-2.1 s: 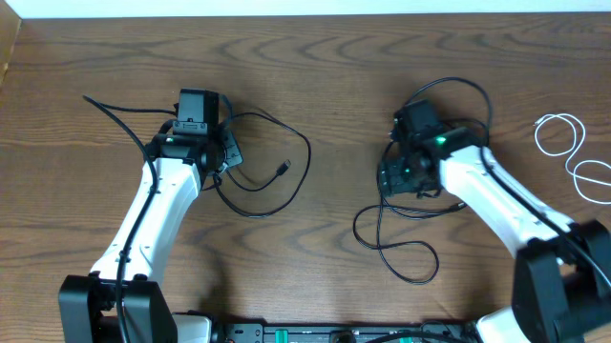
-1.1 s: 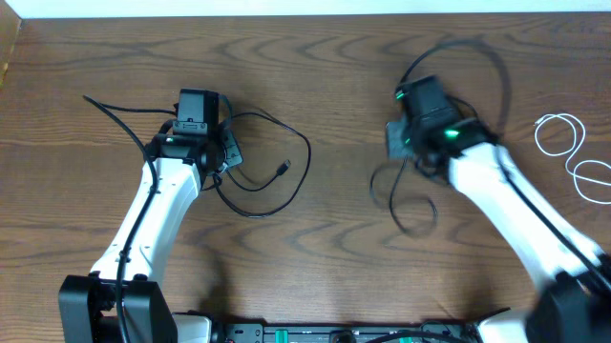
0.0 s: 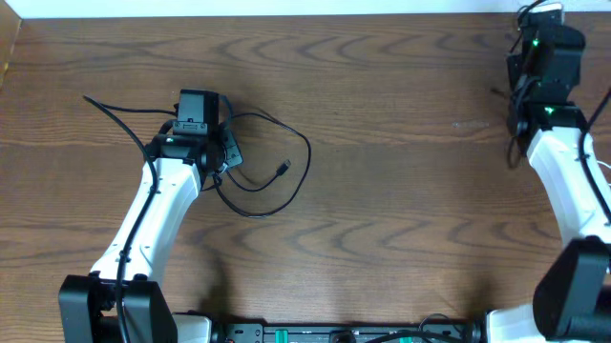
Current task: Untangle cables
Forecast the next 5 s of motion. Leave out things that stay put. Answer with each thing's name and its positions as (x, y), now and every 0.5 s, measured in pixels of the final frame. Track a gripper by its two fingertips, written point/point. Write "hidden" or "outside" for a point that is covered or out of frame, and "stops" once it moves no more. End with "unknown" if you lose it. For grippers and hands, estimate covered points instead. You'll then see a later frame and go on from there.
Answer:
long black cable: (527, 91) (501, 99) (485, 103) stops
robot's left gripper: (220, 155)/(221, 154) (220, 155)/(221, 154) (218, 155)/(223, 154) (218, 164)/(224, 163) (212, 201)/(235, 189) (221, 210)/(229, 205) (220, 217)/(231, 210) (214, 198)/(234, 185) (218, 204)/(235, 193) (221, 203)/(237, 191) (217, 199)/(246, 178)
robot's right gripper: (551, 47)/(551, 47) (502, 64)/(558, 56) (469, 98)/(519, 87) (467, 107)/(516, 96) stops

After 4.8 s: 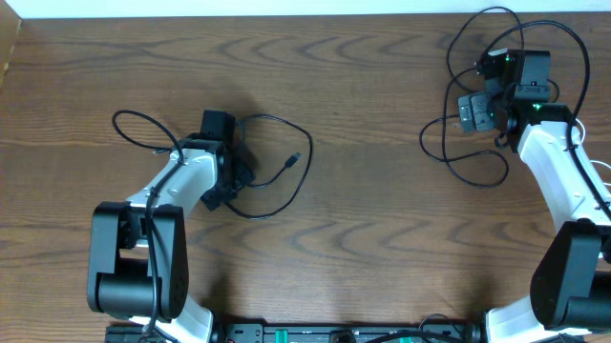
short black cable: (252, 167) (254, 164) (258, 160) (262, 157) (287, 160) (344, 175) (390, 188) (393, 197) stops
robot's left gripper: (217, 200)/(243, 182) (220, 192)/(248, 165) (222, 189)/(244, 166) (232, 179)/(237, 175) (271, 172)/(272, 171) (332, 186)/(334, 186) (385, 192)/(386, 192) (346, 195)/(369, 195) (250, 165)/(284, 160) (198, 160)/(230, 148) (197, 159)/(229, 147)
robot's right gripper: (466, 107)/(516, 96) (466, 107)/(516, 96) (466, 107)/(516, 96) (466, 107)/(516, 96) (466, 107)/(516, 96) (466, 107)/(516, 96) (466, 107)/(516, 96) (466, 107)/(515, 96) (466, 107)/(515, 96) (466, 108)/(515, 96) (427, 125)/(466, 132)

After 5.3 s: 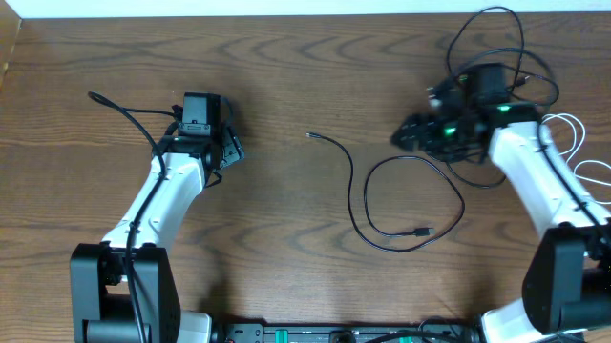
short black cable: (393, 197) (393, 197) (393, 197) (393, 197) (393, 197) (387, 190) (380, 180) (384, 158) (384, 156) (379, 159) (374, 162)
robot's right gripper: (386, 143)/(415, 149) (349, 178)/(385, 179) (342, 189)/(379, 191) (341, 193)/(377, 193) (339, 195)/(368, 193) (359, 208)/(359, 208) (368, 145)/(368, 145) (468, 93)/(468, 93) (416, 116)/(417, 116) (386, 156)/(386, 156) (359, 203)/(373, 188)

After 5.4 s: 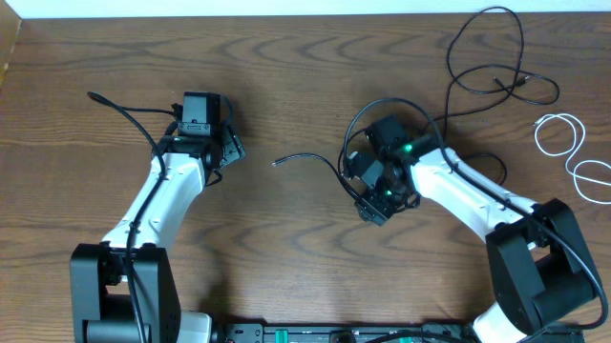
short black cable: (370, 164) (369, 164) (368, 164) (368, 159) (385, 124) (389, 122) (391, 121) stops
robot's left gripper: (197, 157)/(229, 144) (197, 157)/(229, 144) (197, 157)/(229, 144) (197, 157)/(229, 144) (197, 157)/(229, 144) (197, 157)/(229, 144) (211, 148)/(249, 140) (236, 145)/(275, 146) stops
robot's right gripper: (363, 217)/(379, 197) (360, 203)/(371, 189) (357, 201)/(362, 193) (359, 184)/(359, 184) (390, 117)/(390, 117) (383, 122)/(403, 113) (393, 130)/(432, 128) (413, 138)/(449, 149) stops

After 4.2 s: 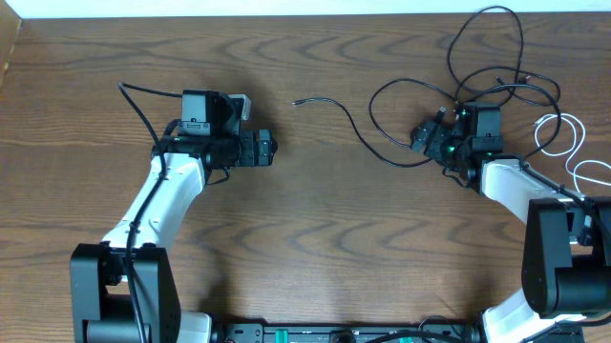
robot's left gripper: (236, 145)/(275, 146) (236, 145)/(275, 146) (235, 143)/(274, 144) (214, 110)/(262, 120) (199, 119)/(253, 134) (206, 174)/(256, 189) (186, 173)/(243, 191) (195, 190)/(244, 197) (191, 191)/(240, 196) stops

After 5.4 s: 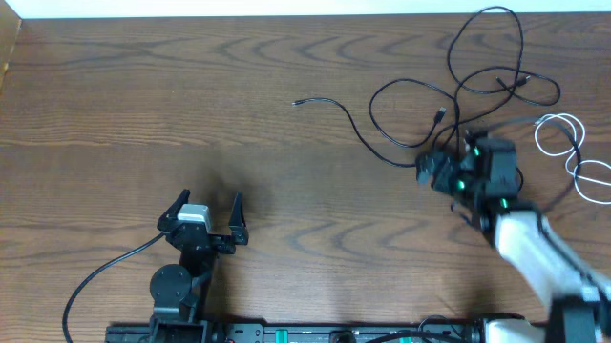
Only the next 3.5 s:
robot's right gripper: (419, 161)/(454, 177) (431, 208)/(465, 227) (443, 198)/(479, 212) (479, 178)/(539, 177) (456, 193)/(511, 190) stops

